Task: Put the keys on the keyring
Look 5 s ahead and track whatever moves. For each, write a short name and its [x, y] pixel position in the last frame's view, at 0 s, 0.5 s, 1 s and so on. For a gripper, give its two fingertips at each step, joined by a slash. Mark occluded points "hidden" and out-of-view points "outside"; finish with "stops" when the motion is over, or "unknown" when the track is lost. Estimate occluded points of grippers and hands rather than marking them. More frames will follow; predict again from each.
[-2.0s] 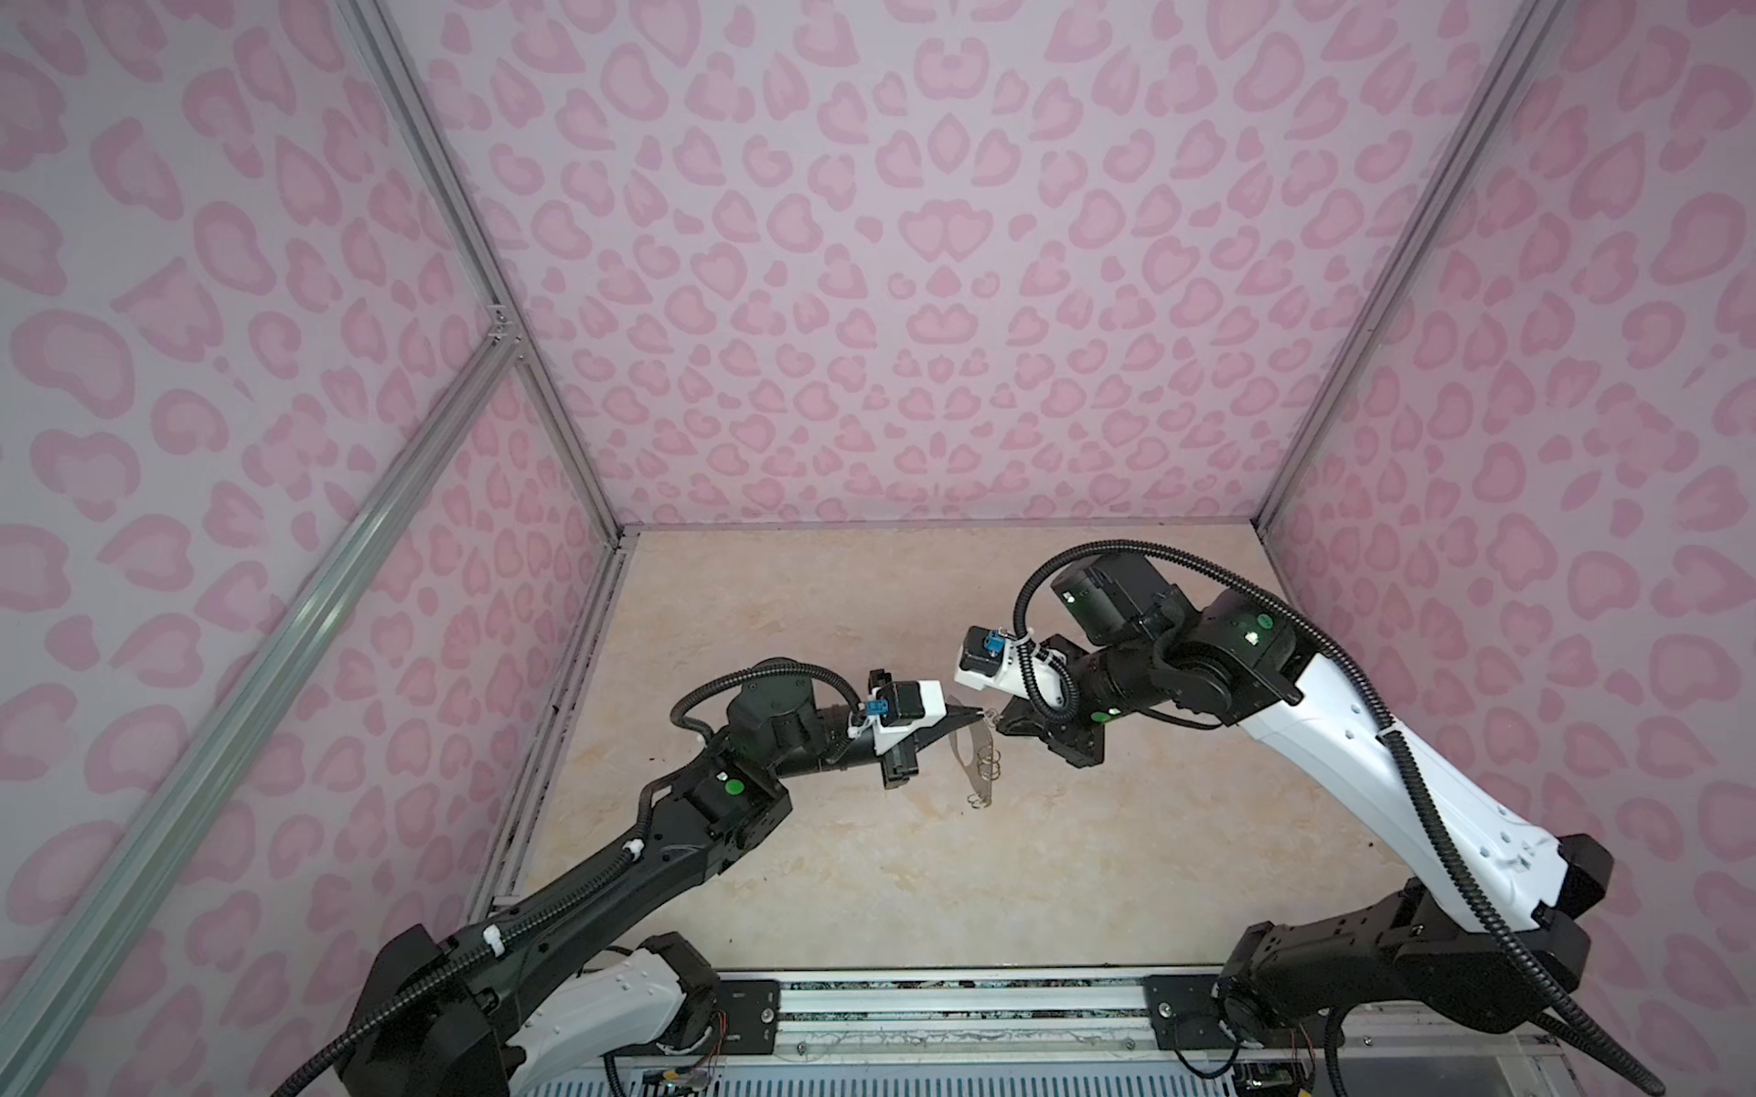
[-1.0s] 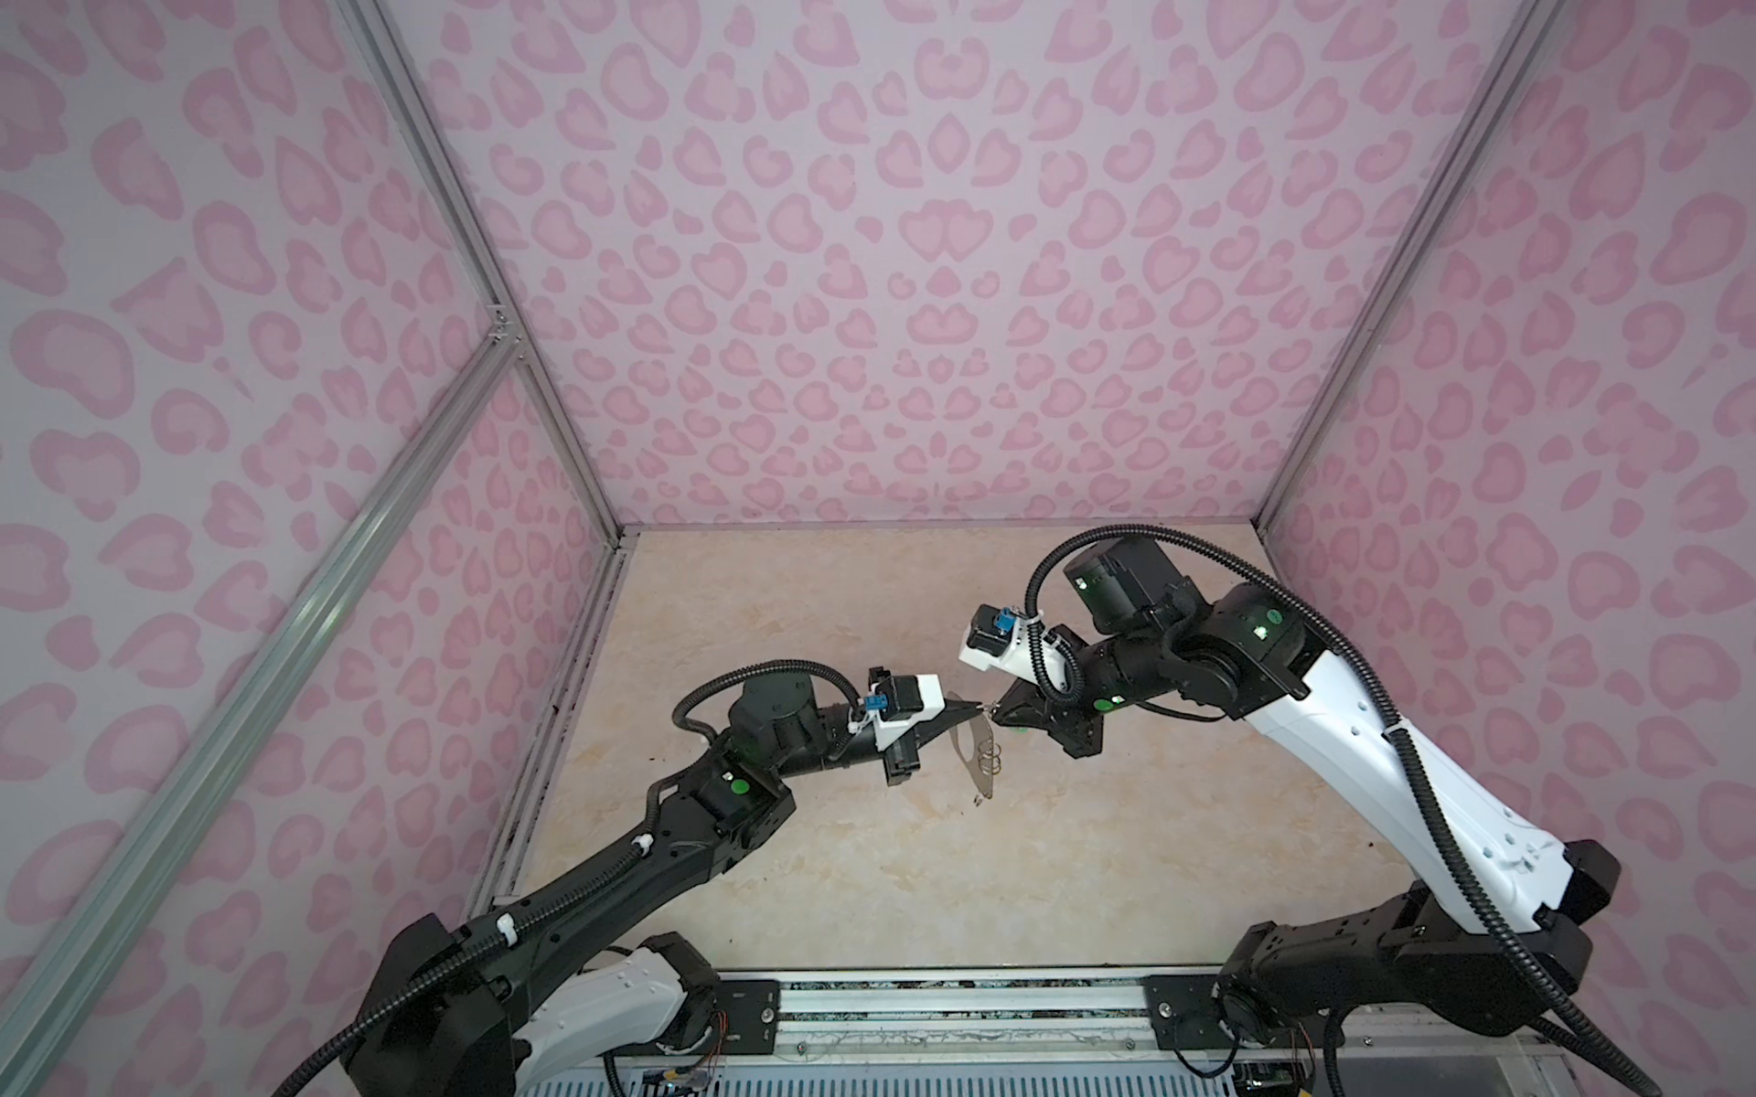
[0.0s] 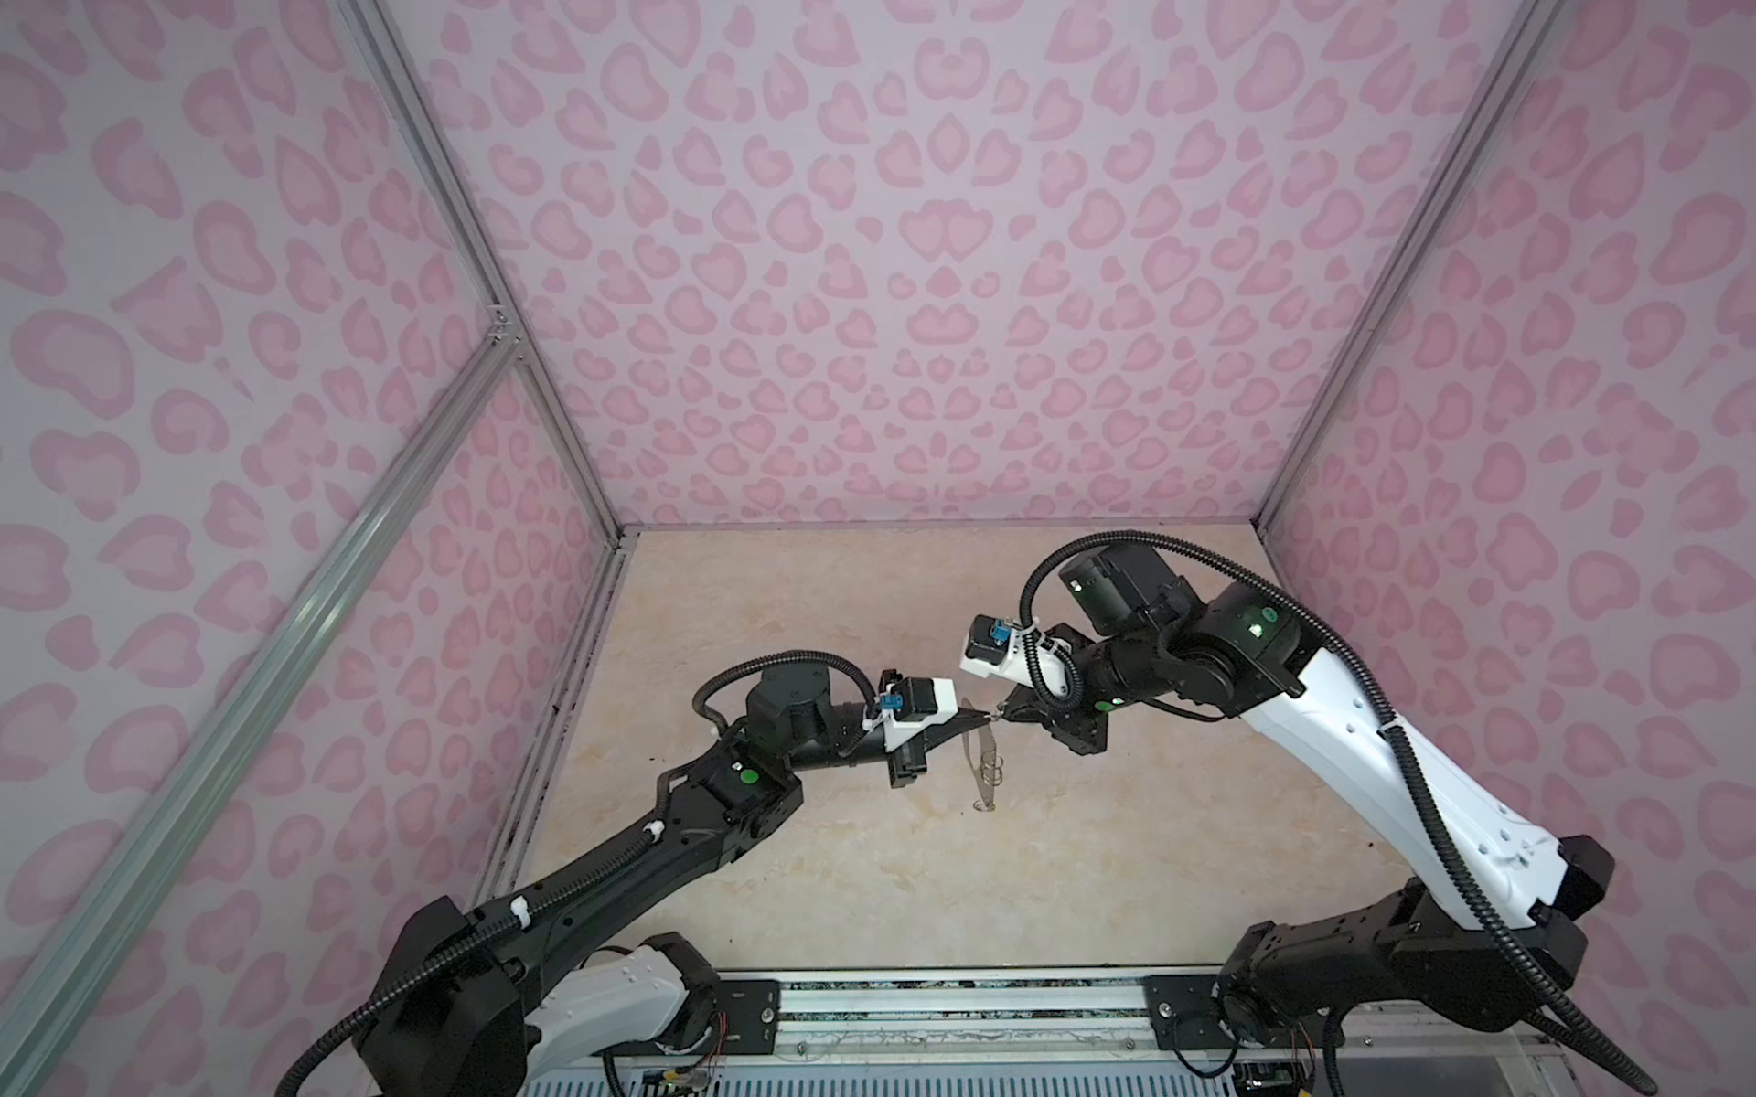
metal keyring plate with small rings: [982, 760] [988, 760] [952, 760] [927, 771] [972, 780] [1007, 776] stops
robot's left gripper: [987, 719]/[988, 719] [972, 702]/[977, 726] [877, 665]/[893, 685] [832, 654]/[853, 668] [843, 657]/[862, 670] [855, 654]/[873, 668] [850, 669]/[870, 679] stops
robot's right gripper: [1008, 713]/[1008, 712] [1007, 718]/[1007, 716] [963, 725]/[963, 724] [980, 753]/[980, 753] [1061, 791]/[1061, 790] [1095, 774]/[1097, 759] [1113, 723]/[1121, 703] [984, 781]/[979, 762] [970, 807]/[962, 787] [967, 804]/[960, 786] [961, 769]/[959, 752]

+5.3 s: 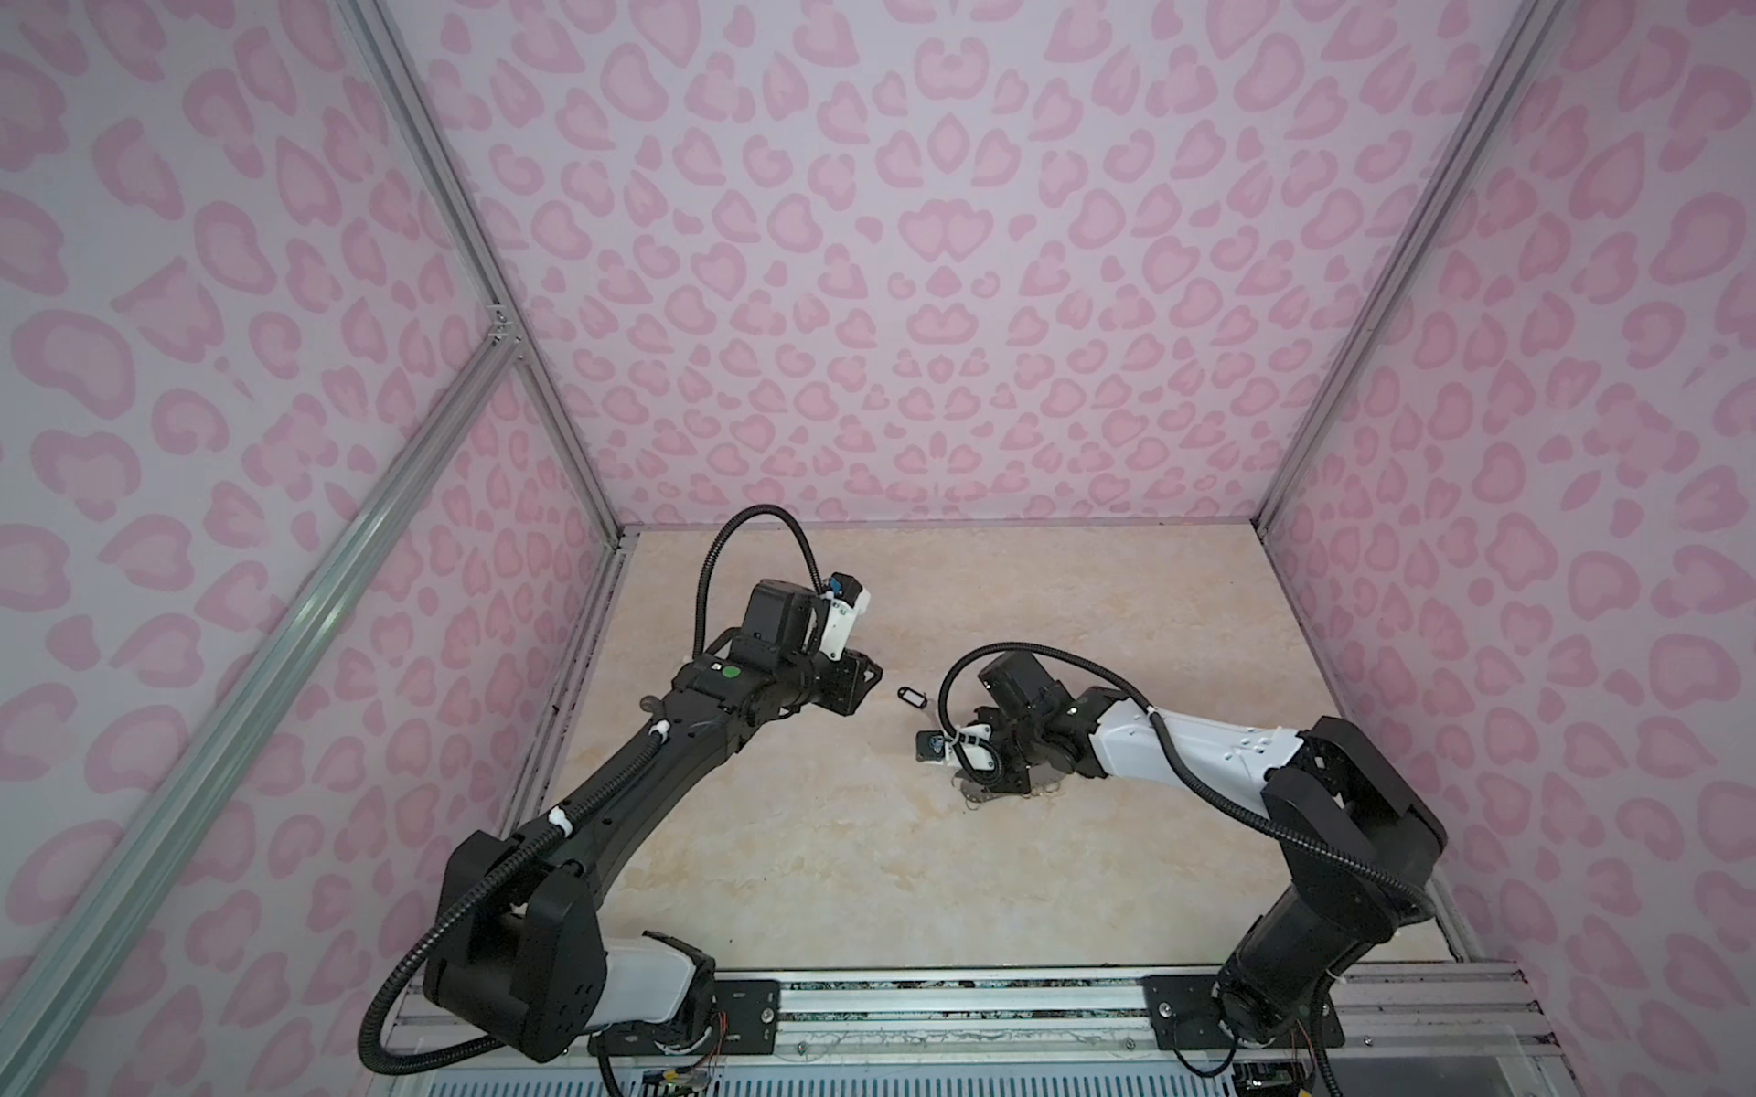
metal keyring plate with small rings: [1007, 776] [1007, 776] [1007, 776] [1007, 776] [1007, 776] [1010, 774] [986, 768] [949, 765] [960, 765] [977, 765] [955, 765]
key with green tag: hidden hidden [1089, 765] [1089, 765] [1089, 765] [1089, 766] [1027, 788] [933, 817] [960, 820] [1001, 815] [938, 812]
robot's left gripper: [861, 667]/[879, 674] [857, 676]/[875, 686] [867, 683]/[884, 695] [869, 685]/[886, 697] [867, 688]/[884, 700] [866, 688]/[883, 702] [883, 705]/[895, 725] [930, 739]/[935, 759] [945, 723]/[950, 741] [954, 720]/[957, 735] [959, 725]/[959, 726]
robot's right gripper: [960, 775]/[959, 757] [957, 761]/[960, 745] [960, 768]/[964, 755] [959, 785]/[963, 774] [963, 786]/[964, 783] [964, 784]/[964, 783] [969, 761]/[969, 760] [974, 731]/[975, 730] stops

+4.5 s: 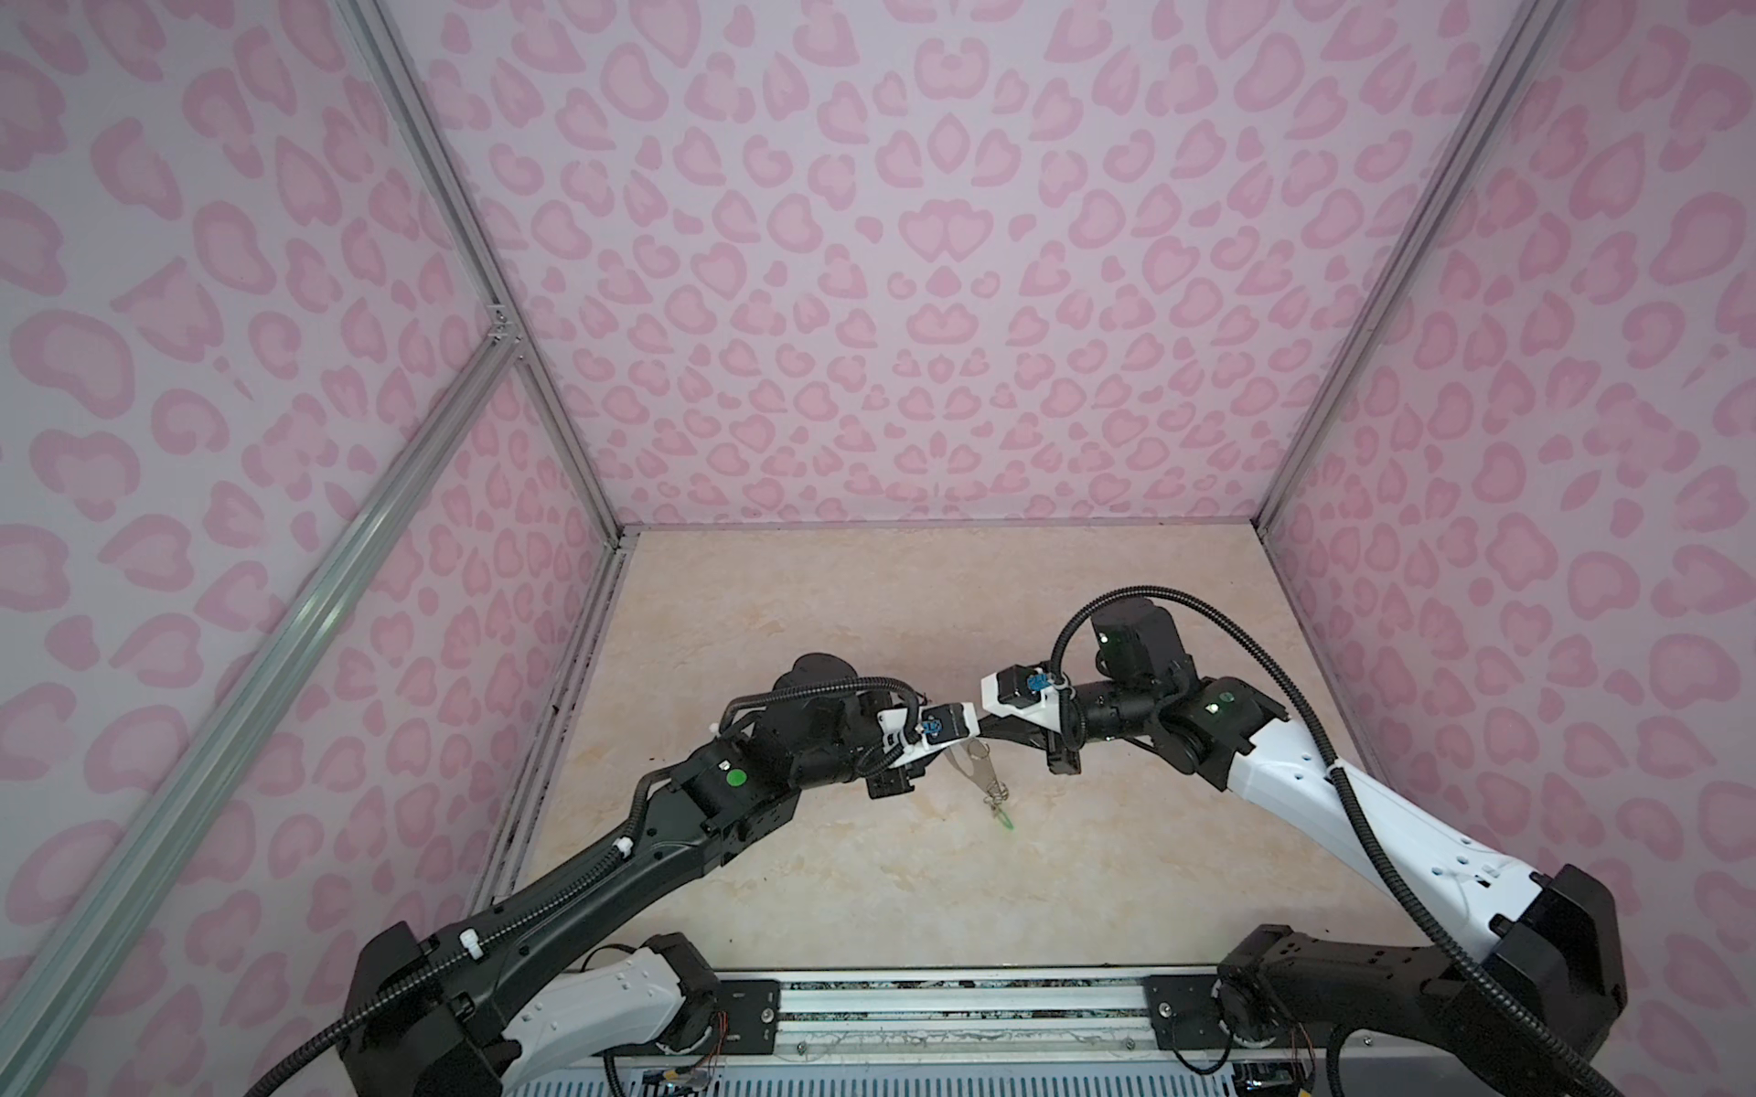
key with green tag: [1001, 815] [938, 812] [959, 807] [949, 811] [950, 815] [964, 806] [944, 806] stops

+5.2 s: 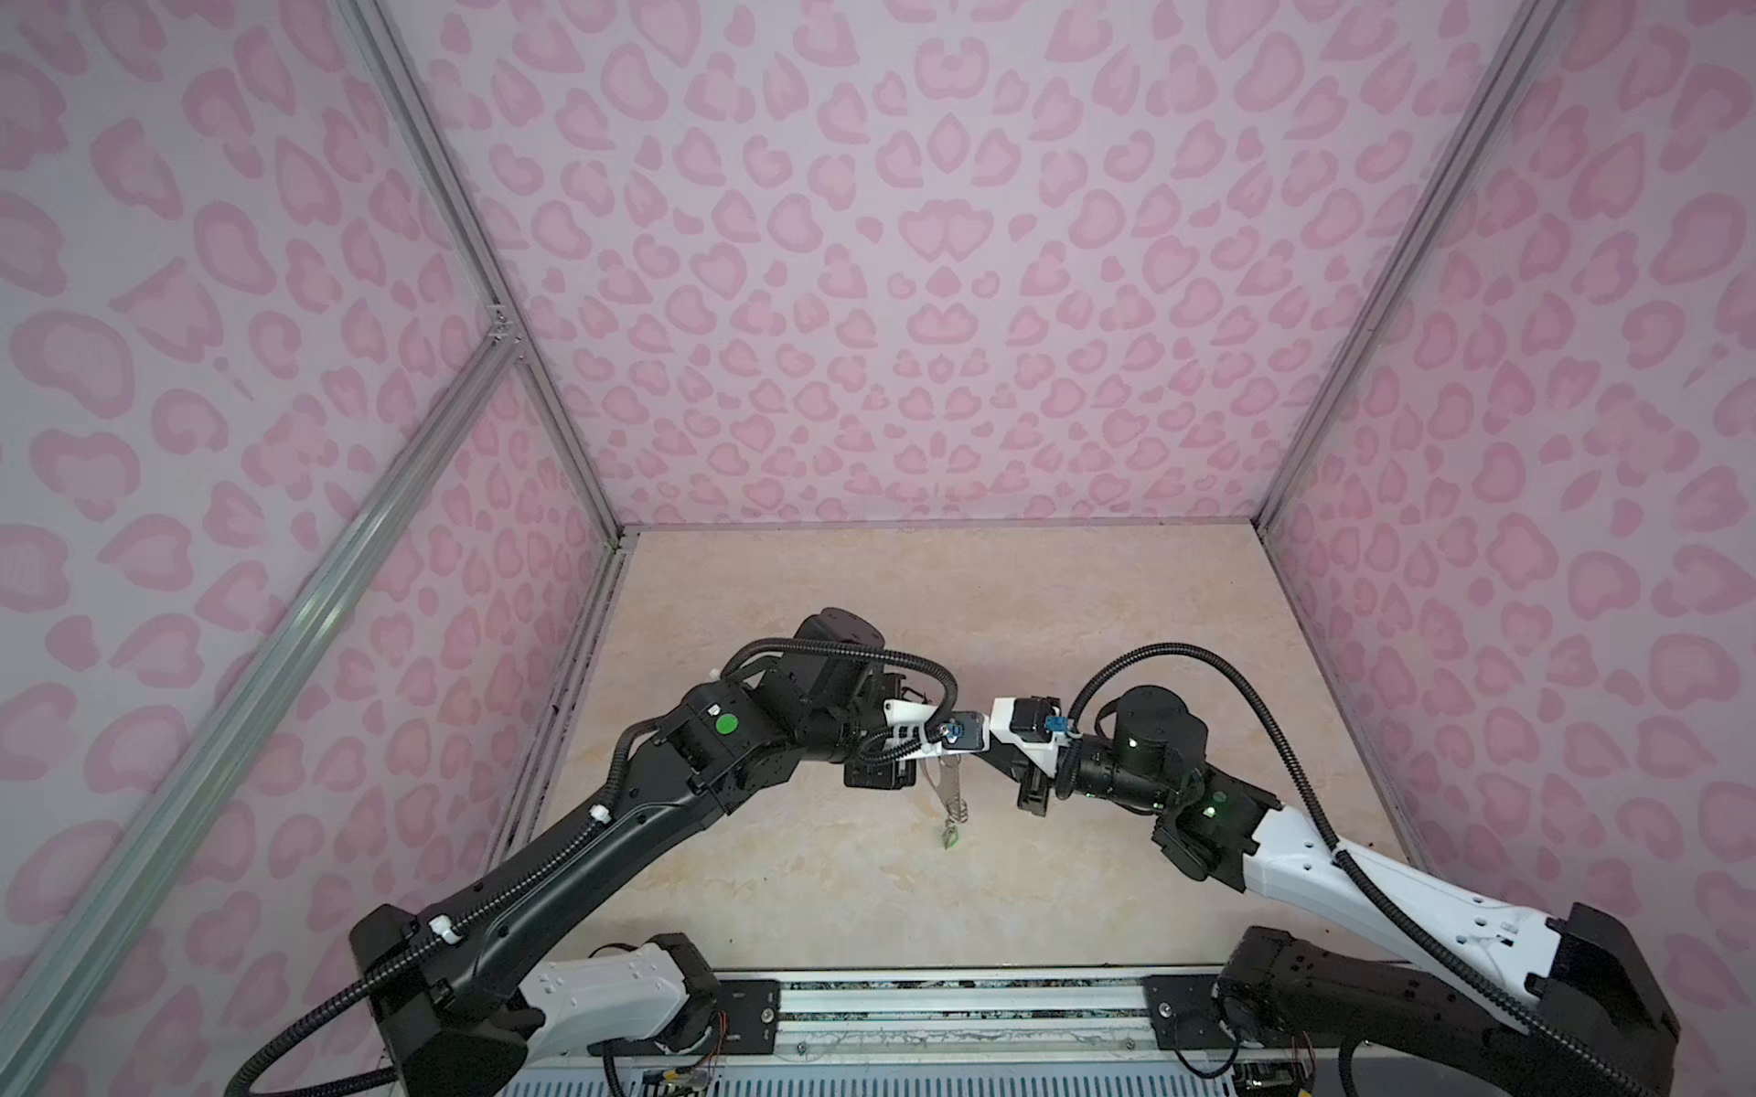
robot's left gripper: [944, 736]/[944, 737] [929, 713]/[933, 736] [932, 719]/[936, 739] [931, 722]/[934, 732] [942, 703]/[942, 704] [943, 724]/[943, 725] [940, 728]/[940, 729] [919, 707]/[922, 731] stops

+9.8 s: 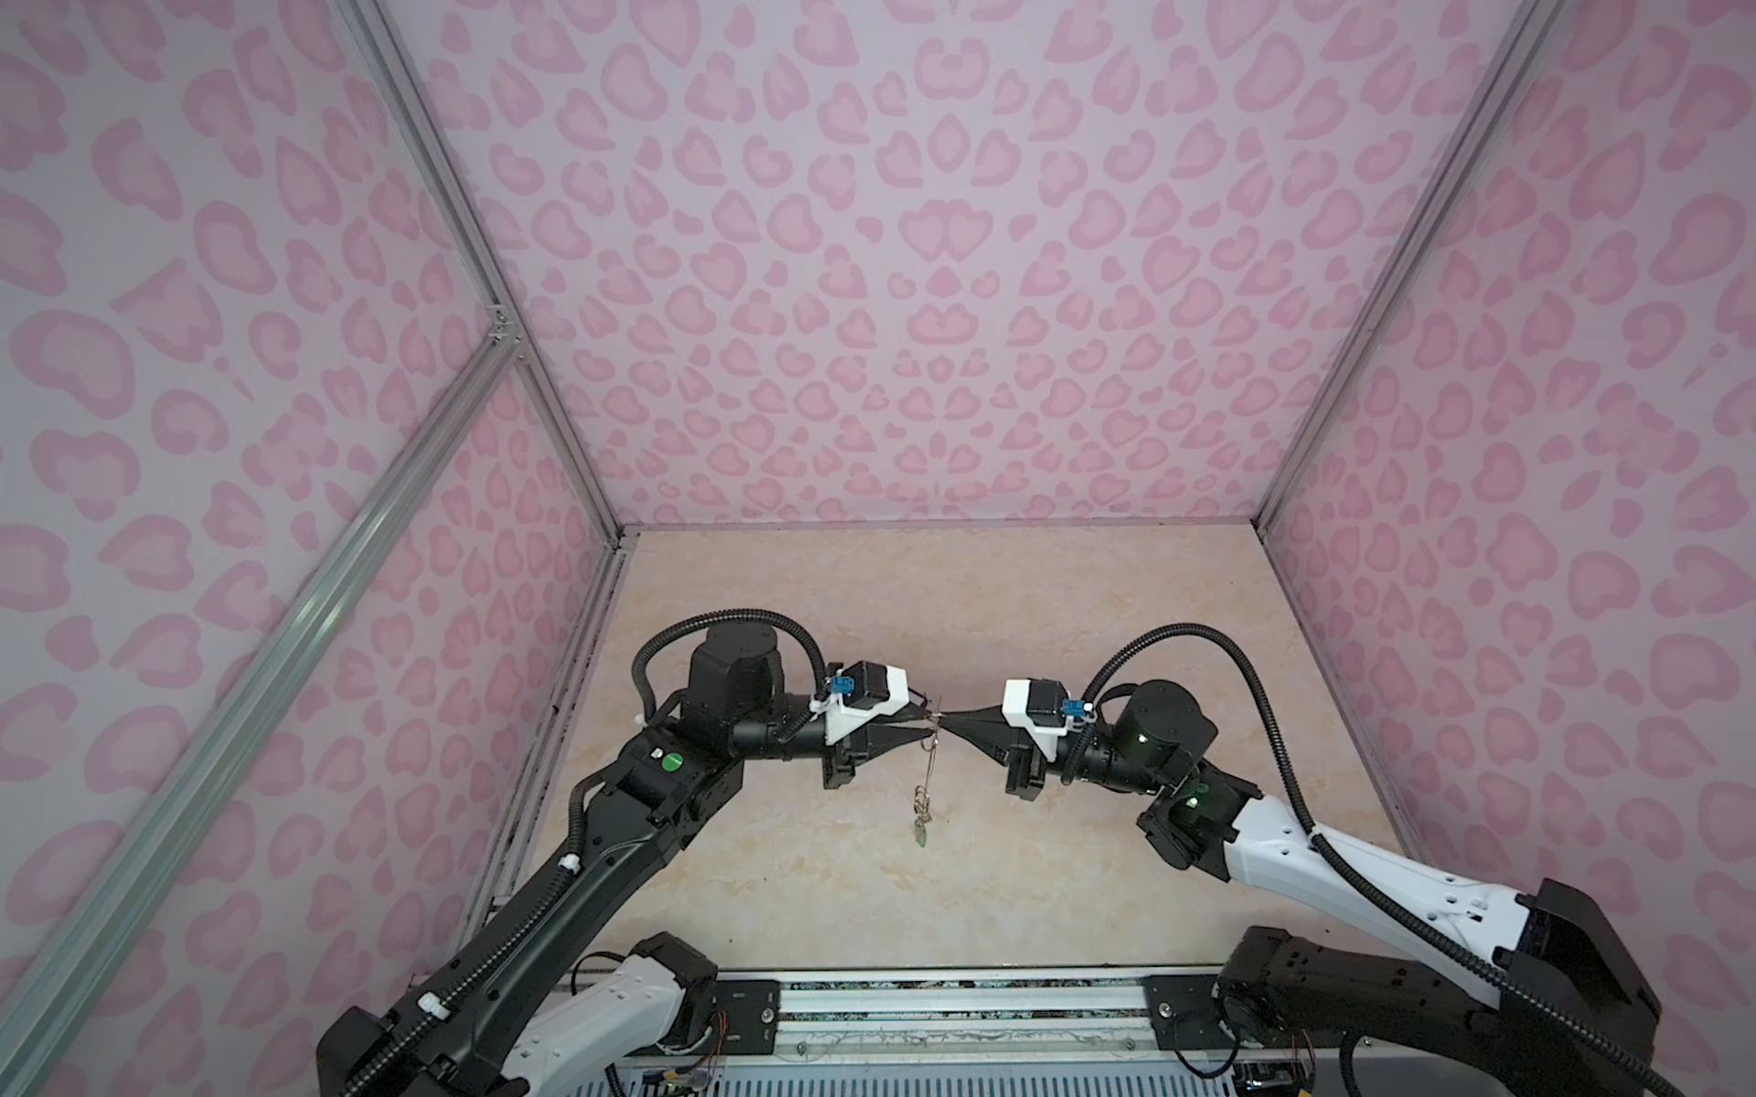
metal keyring plate with small rings: [927, 760] [927, 754] [927, 749] [929, 745] [901, 715] [875, 709] [864, 730] stops
key with green tag: [919, 828] [919, 804] [911, 795] [920, 790] [906, 760] [878, 751] [864, 768] [893, 802] [885, 776] [872, 779] [883, 794]
robot's left gripper: [928, 715]/[930, 730] [932, 721]/[932, 722] [923, 717]/[923, 718] [918, 708]/[918, 708] [897, 675]/[897, 676] [868, 673]/[869, 674] [860, 694]/[860, 695] stops
robot's right gripper: [940, 719]/[940, 718] [939, 722]/[940, 720] [973, 716]/[983, 693] [980, 717]/[991, 696] [970, 678]/[983, 662] [935, 679]/[946, 672] [931, 701]/[946, 693] stops

